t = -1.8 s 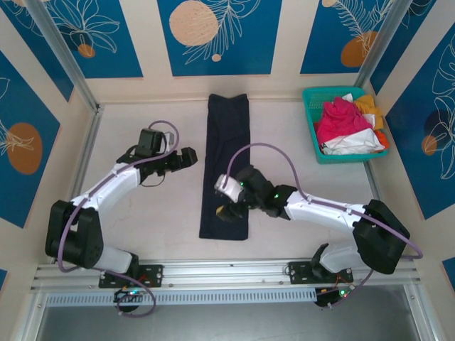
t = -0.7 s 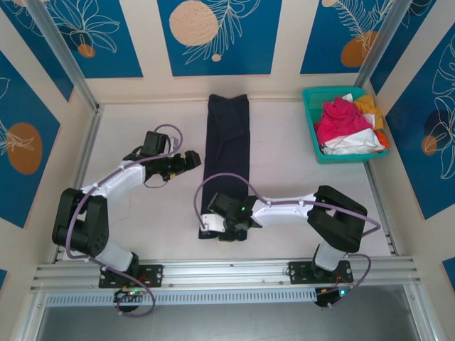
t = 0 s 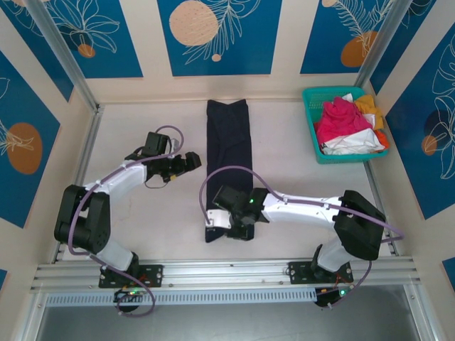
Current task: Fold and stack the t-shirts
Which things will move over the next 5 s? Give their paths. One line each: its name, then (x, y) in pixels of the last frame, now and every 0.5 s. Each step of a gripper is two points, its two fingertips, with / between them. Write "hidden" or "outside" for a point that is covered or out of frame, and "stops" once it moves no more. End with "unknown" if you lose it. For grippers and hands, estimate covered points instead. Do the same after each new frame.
dark navy t-shirt: (230, 171) (230, 158) (229, 153) (229, 149) (229, 148) (229, 148) (229, 148) (229, 148) (229, 148) (227, 165) (225, 176)
robot's left gripper: (180, 173)/(199, 164) (174, 172)/(192, 161) (175, 176)/(193, 165) (176, 176)/(194, 166) (176, 176)/(194, 166) (177, 176)/(194, 166) (178, 176)/(195, 165) (190, 172)/(205, 163) (219, 156)/(223, 154) (215, 178)/(220, 175) (208, 187)/(215, 183)
robot's right gripper: (229, 231)/(229, 230) (229, 193)/(229, 192) (227, 171)/(227, 170) (228, 162)/(228, 162) (227, 160)/(227, 159) (228, 161)/(228, 160) (226, 165)/(230, 151) (227, 150)/(238, 139) (234, 160)/(240, 158) (234, 179)/(239, 177) (230, 192)/(241, 183)

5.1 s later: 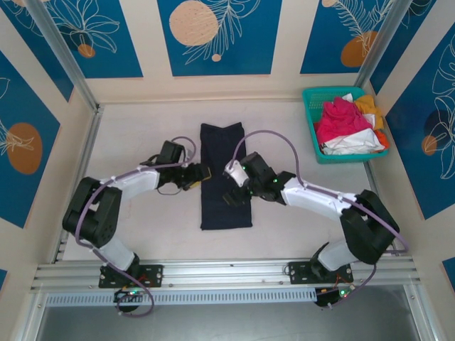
dark navy t-shirt: (225, 178) (225, 178) (225, 178) (225, 178) (228, 183) (229, 184) (230, 184) (230, 184) (231, 185) (231, 184) (232, 180)
robot's left gripper: (200, 182)/(209, 176) (178, 176)/(191, 167) (177, 179)/(191, 170) (177, 179)/(191, 170) (183, 179)/(195, 169) (199, 162)/(204, 158) (206, 161)/(211, 157) (206, 161)/(208, 159) (210, 164)/(210, 164) (209, 179)/(209, 179) (210, 179)/(210, 179)
robot's right gripper: (227, 195)/(238, 183) (220, 230)/(219, 215) (224, 231)/(223, 219) (224, 223)/(224, 223) (229, 229)/(229, 228) (231, 228)/(231, 227) (231, 228)/(231, 227) (232, 226)/(231, 226) (230, 222)/(230, 222) (232, 193)/(232, 192) (230, 168)/(230, 167)

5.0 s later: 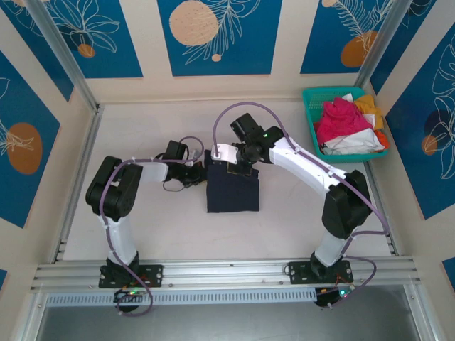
dark navy t-shirt: (232, 180) (231, 178) (230, 175) (231, 173) (228, 173) (226, 174) (225, 175) (227, 172) (231, 166) (232, 162) (219, 166)
robot's left gripper: (210, 179)/(210, 179) (210, 179)/(210, 179) (210, 179)/(210, 179) (210, 179)/(210, 179) (206, 179)/(207, 179) (189, 184)/(197, 180) (208, 160)/(213, 158) (205, 171)/(209, 169) (196, 171)/(210, 167) (175, 157)/(198, 155) (169, 161)/(194, 159)
robot's right gripper: (230, 168)/(230, 167) (227, 155)/(227, 155) (224, 150)/(224, 149) (223, 150)/(223, 150) (223, 154)/(227, 139) (228, 140)/(240, 130) (223, 153)/(235, 147) (231, 143)/(245, 136) (247, 141)/(266, 139) (246, 155)/(254, 158) (214, 161)/(228, 165)

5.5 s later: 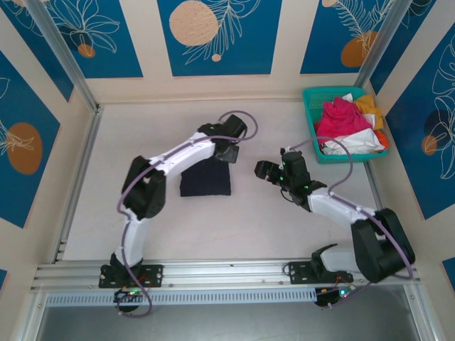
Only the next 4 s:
dark navy t-shirt: (205, 170) (178, 168) (151, 166) (124, 165) (111, 166) (104, 168) stops
robot's left gripper: (208, 150)/(229, 155) (216, 166)/(224, 170) (175, 166)/(183, 171) (134, 163)/(144, 167) (111, 163)/(124, 167) (123, 153)/(148, 157) (141, 159)/(166, 163) (139, 163)/(162, 166) (138, 161)/(162, 164)
robot's right gripper: (259, 166)/(276, 171) (265, 172)/(282, 176) (252, 169)/(268, 171) (245, 161)/(261, 163) (242, 160)/(259, 161) (253, 153)/(274, 154) (287, 154)/(312, 154) (289, 162)/(312, 162) (288, 160)/(311, 160)

